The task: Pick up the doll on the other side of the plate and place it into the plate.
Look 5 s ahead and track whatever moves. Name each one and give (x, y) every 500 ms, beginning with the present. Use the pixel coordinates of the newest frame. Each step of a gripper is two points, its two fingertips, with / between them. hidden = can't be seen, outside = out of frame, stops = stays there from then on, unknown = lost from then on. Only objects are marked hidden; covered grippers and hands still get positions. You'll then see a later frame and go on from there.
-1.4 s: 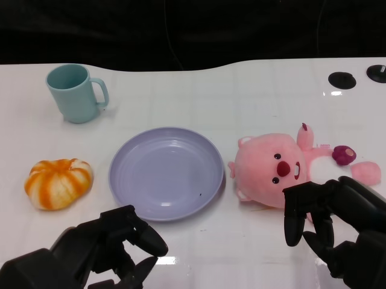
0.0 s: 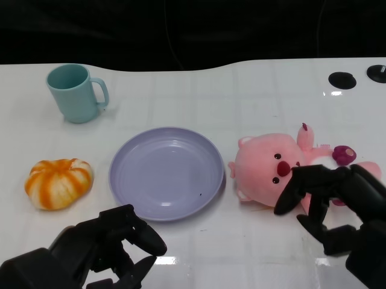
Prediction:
pink plush doll: (296, 172) (296, 172) (296, 172) (296, 172) (294, 168) (293, 164) (289, 160) (282, 161) (280, 158) (282, 144) (284, 130)
left gripper: (155, 257)/(164, 252) (155, 257)/(163, 252) (157, 256)/(166, 251) (156, 256)/(165, 252) (157, 259)/(166, 255) (156, 262)/(167, 259) (155, 266)/(169, 263) (155, 265)/(171, 263) (154, 263)/(170, 261) (152, 263)/(165, 260) (149, 263)/(161, 259)
right gripper: (298, 216)/(276, 213) (309, 206)/(297, 151) (317, 200)/(313, 134) (310, 193)/(313, 135) (304, 186)/(307, 140) (300, 178)/(303, 142) (298, 172)/(299, 139) (295, 177)/(291, 141) (294, 173)/(290, 138) (298, 157)/(294, 126) (302, 142)/(299, 115)

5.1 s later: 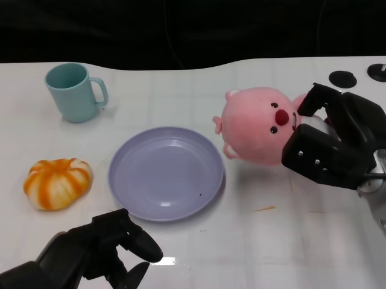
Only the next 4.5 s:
pink plush doll: (285, 128) (231, 126) (184, 129) (167, 151) (149, 172) (149, 170) (149, 168) stops
left gripper: (149, 262)/(160, 259) (159, 266)/(169, 262) (167, 269)/(177, 265) (168, 270)/(179, 267) (168, 272)/(181, 268) (169, 269)/(182, 266) (170, 267)/(183, 264) (171, 264)/(183, 261) (164, 269)/(175, 264) (158, 270)/(169, 266)
right gripper: (303, 139)/(300, 113) (252, 133)/(245, 105) (208, 132)/(198, 101) (196, 153)/(178, 113) (184, 175)/(159, 125) (220, 194)/(199, 163) (257, 213)/(239, 201) (293, 232)/(279, 238) (304, 235)/(289, 244) (302, 240)/(288, 250)

